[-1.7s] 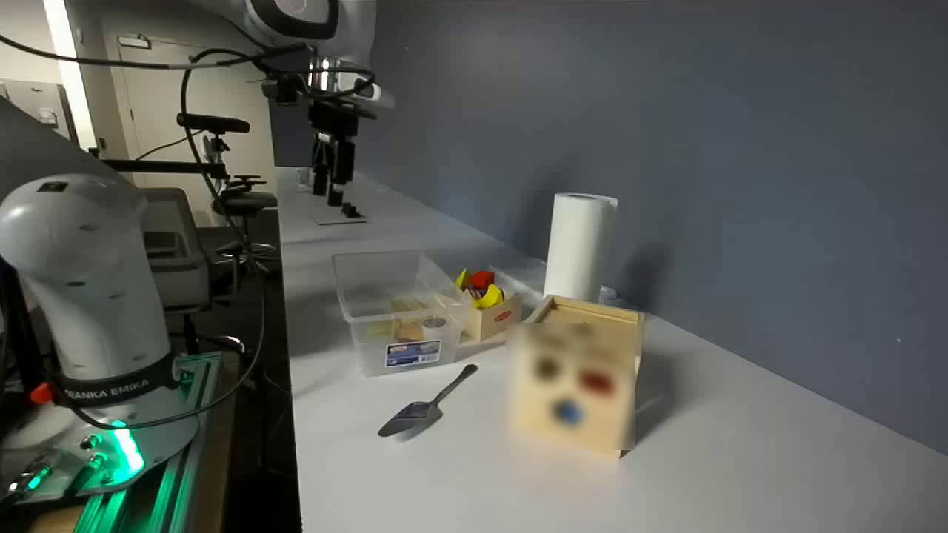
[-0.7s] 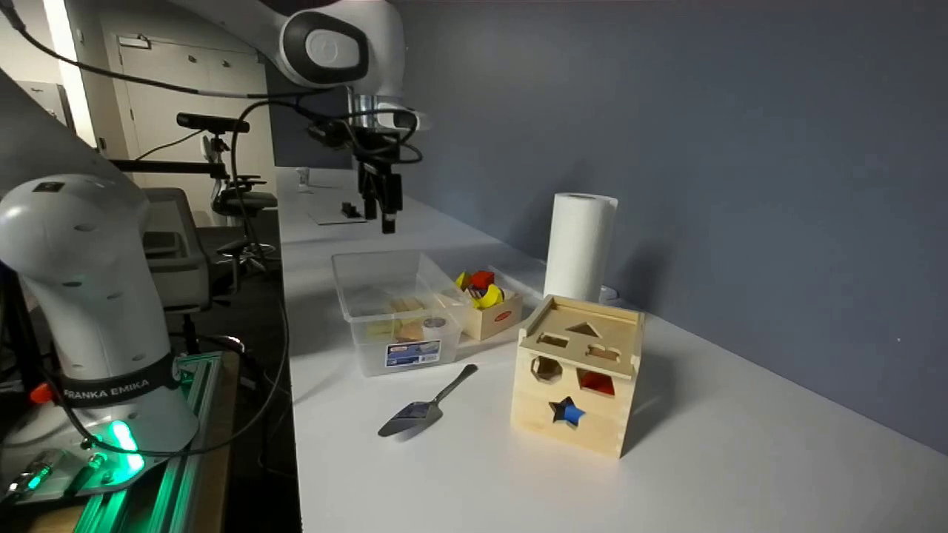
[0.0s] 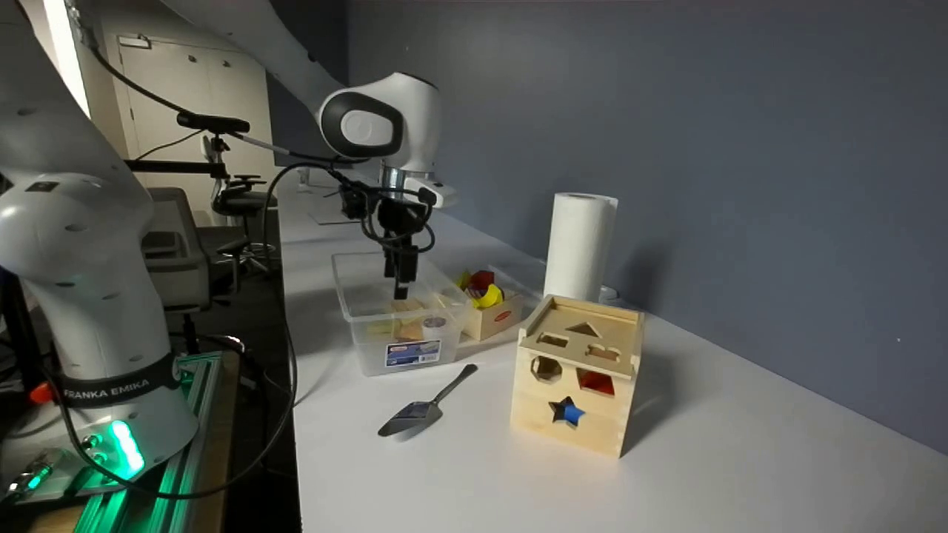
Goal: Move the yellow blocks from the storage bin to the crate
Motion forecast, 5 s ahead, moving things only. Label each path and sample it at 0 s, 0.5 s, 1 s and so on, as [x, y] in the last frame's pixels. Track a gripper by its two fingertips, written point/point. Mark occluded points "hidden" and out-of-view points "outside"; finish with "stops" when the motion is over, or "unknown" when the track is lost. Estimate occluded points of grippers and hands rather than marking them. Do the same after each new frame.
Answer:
small yellow block: [379, 330] [379, 330] [379, 330] [379, 330] [379, 330] [375, 313] [370, 291] [373, 269] [395, 248] [429, 228] [479, 222]
gripper: [401, 298]/[391, 278] [391, 304]/[384, 285] [387, 318]/[376, 301] [391, 326]/[380, 310] [393, 333]/[385, 321] [390, 327]/[386, 321] [375, 297]/[368, 293] [392, 265]/[382, 266] [399, 255]/[389, 258] [441, 220]/[430, 226] [494, 210]/[483, 218]

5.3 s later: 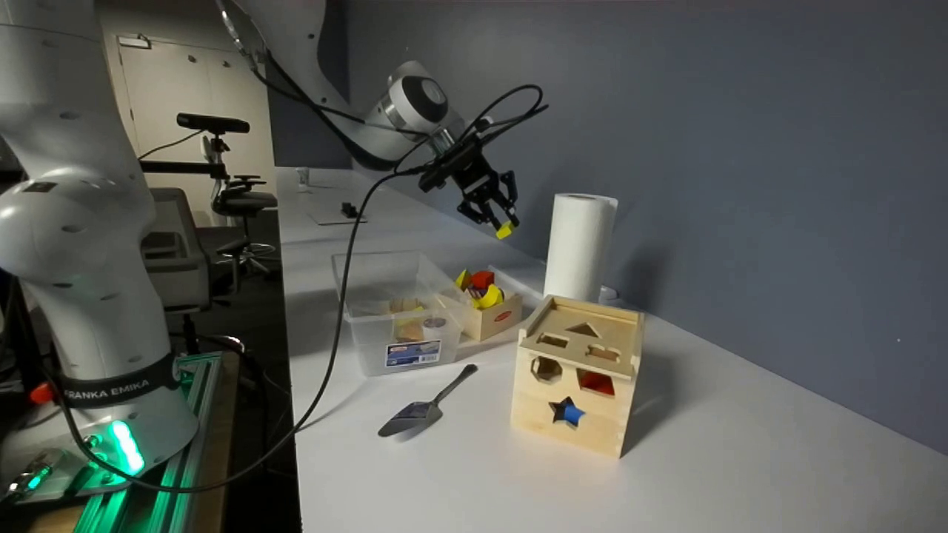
small yellow block: [505, 231] [507, 253] [508, 274] [505, 285] stops
gripper: [515, 223]/[503, 231] [521, 253]/[508, 259] [520, 269]/[508, 273] [515, 284]/[503, 287] [511, 282]/[493, 285] [493, 238]/[462, 249] [454, 212]/[428, 230] [438, 220]/[417, 233] [425, 242]/[411, 241] [413, 270]/[404, 260] [415, 295]/[407, 283]

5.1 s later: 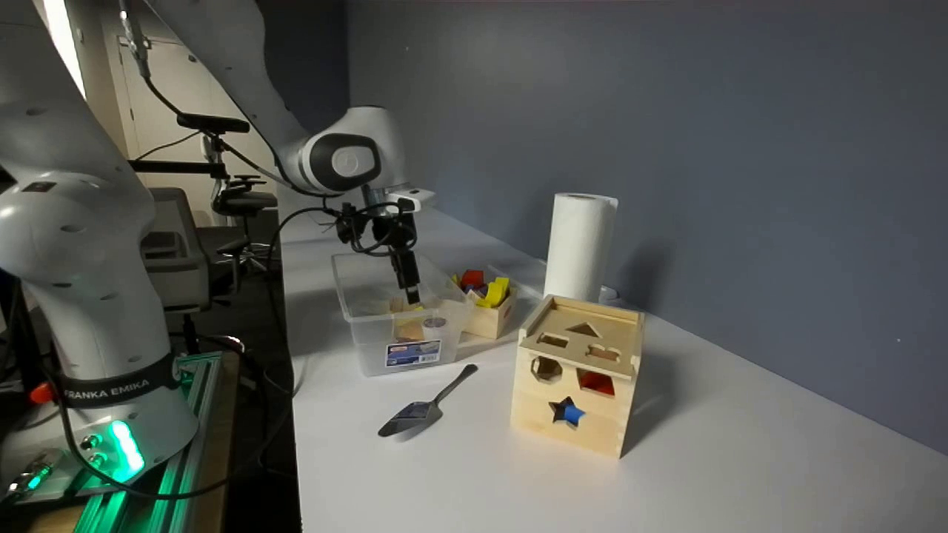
long yellow block: [410, 315] [410, 315] [410, 315] [411, 315] [404, 302] [407, 267] [415, 234] [424, 235] [454, 233] [484, 232] [496, 240]
gripper: [415, 301]/[406, 288] [423, 309]/[412, 296] [430, 313]/[420, 303] [431, 317]/[423, 310] [421, 304]/[416, 299] [417, 260]/[411, 258] [431, 225]/[423, 227] [436, 225]/[429, 226] [476, 208]/[467, 211] [501, 210]/[490, 213] [512, 228]/[501, 231]

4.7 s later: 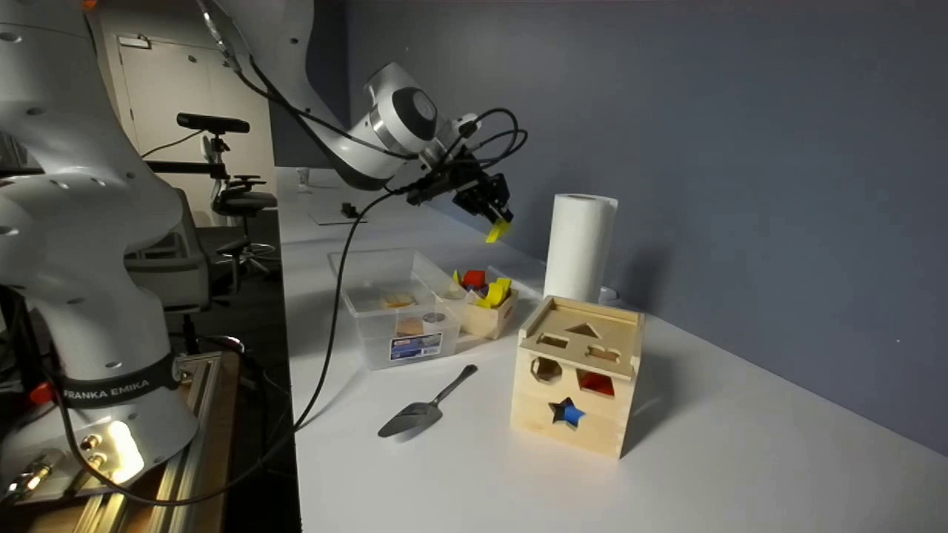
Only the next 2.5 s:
long yellow block: [498, 231] [495, 248] [492, 266] [491, 275] [491, 280] [492, 285]
gripper: [508, 218]/[498, 221] [509, 239]/[498, 242] [503, 257]/[493, 258] [503, 267]/[489, 268] [507, 256]/[479, 259] [495, 223]/[471, 229]

